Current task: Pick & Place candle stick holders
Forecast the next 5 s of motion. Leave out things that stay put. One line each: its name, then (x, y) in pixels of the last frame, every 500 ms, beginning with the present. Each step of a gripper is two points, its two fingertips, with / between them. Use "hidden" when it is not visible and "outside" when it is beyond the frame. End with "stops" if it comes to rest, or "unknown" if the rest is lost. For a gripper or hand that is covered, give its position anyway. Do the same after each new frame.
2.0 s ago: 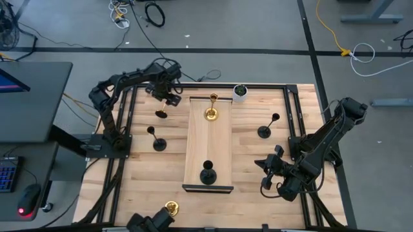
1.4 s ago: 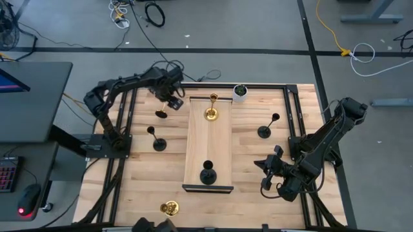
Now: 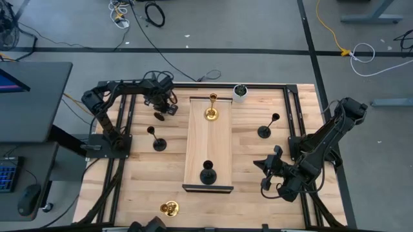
gold candlestick holder: (162, 108) (163, 106) (170, 89) (178, 97) (179, 104) (188, 107) (192, 107) stops
robot's left gripper: (165, 113)/(165, 113) (166, 109)/(166, 109) (171, 95)/(171, 95) (183, 101)/(183, 101) (185, 106)/(185, 106) (195, 108)/(195, 108) (200, 108)/(200, 108) stops

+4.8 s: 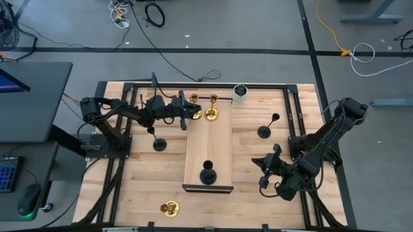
robot's left gripper: (201, 107)/(202, 108) (201, 105)/(201, 109) (200, 102)/(201, 110) (194, 99)/(195, 107) (179, 102)/(180, 111) (167, 140)/(160, 148) (161, 165)/(152, 174) (159, 178)/(151, 187) (165, 186)/(157, 195) (166, 202)/(157, 210) (172, 203)/(164, 212)

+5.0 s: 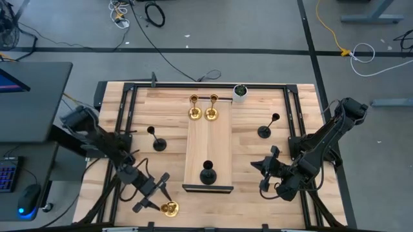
tall gold candlestick holder: (170, 208) (170, 208) (169, 208) (169, 208) (168, 202) (162, 181) (170, 152) (190, 126) (205, 120) (215, 119) (218, 122)
robot's left gripper: (172, 203)/(164, 212) (179, 208)/(172, 218) (179, 213)/(174, 220) (177, 215)/(177, 216) (178, 206)/(177, 206) (167, 178)/(167, 178) (184, 144)/(184, 145) (203, 120)/(203, 120) (219, 107)/(219, 107) (232, 115)/(232, 115) (233, 120)/(233, 120)
robot's right gripper: (250, 164)/(250, 164) (250, 164)/(250, 164) (250, 165)/(250, 165) (250, 165)/(250, 165) (250, 165)/(250, 165) (250, 165)/(250, 165) (245, 159)/(245, 159) (241, 142)/(241, 142) (234, 124)/(234, 124) (219, 125)/(219, 124) (218, 130)/(218, 119)

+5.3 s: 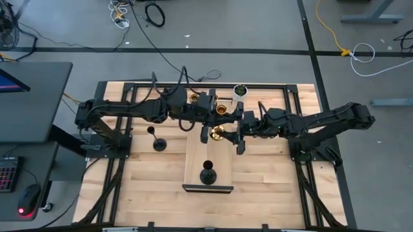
tall gold candlestick holder: (219, 123) (219, 124) (219, 125) (220, 126) (229, 118) (241, 111) (239, 109) (232, 107) (229, 106) (226, 104) (226, 104)
robot's left gripper: (234, 118)/(234, 118) (234, 119)/(234, 119) (234, 120)/(234, 121) (231, 122)/(230, 126) (219, 120)/(217, 128) (207, 120)/(205, 128) (203, 115)/(203, 123) (195, 114)/(195, 122) (192, 110)/(193, 118) (178, 110)/(180, 117) (177, 115)/(179, 122)
robot's right gripper: (215, 132)/(215, 120) (214, 127)/(214, 123) (214, 125)/(214, 125) (214, 125)/(214, 125) (223, 117)/(223, 117) (238, 109)/(238, 109) (235, 107)/(235, 107) (226, 108)/(226, 107) (224, 104)/(224, 104) (221, 104)/(221, 104) (221, 103)/(221, 102)

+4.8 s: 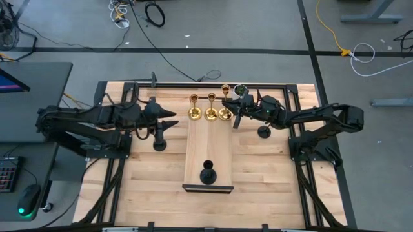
robot's right gripper: (221, 102)/(221, 102) (221, 105)/(222, 103) (225, 105)/(226, 103) (231, 105)/(231, 103) (252, 108)/(255, 101) (270, 114)/(274, 106) (273, 111)/(277, 105) (272, 118)/(275, 113) (273, 115)/(277, 110) (274, 114)/(278, 109) (273, 118)/(277, 113)

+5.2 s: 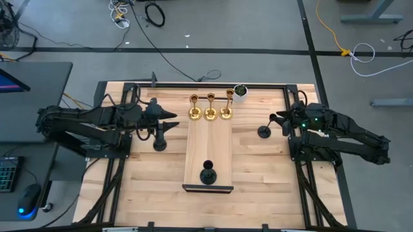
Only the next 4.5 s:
tall black candlestick holder: (267, 126) (268, 126) (268, 126) (267, 127) (266, 127) (265, 127) (262, 126) (260, 128) (247, 150) (236, 169)
robot's right gripper: (271, 118)/(276, 113) (272, 117)/(277, 112) (274, 120)/(278, 115) (269, 125)/(274, 121) (267, 125)/(271, 121) (269, 122)/(269, 122) (265, 122)/(265, 122) (265, 122)/(265, 122) (251, 143)/(251, 143) (239, 164)/(239, 164)

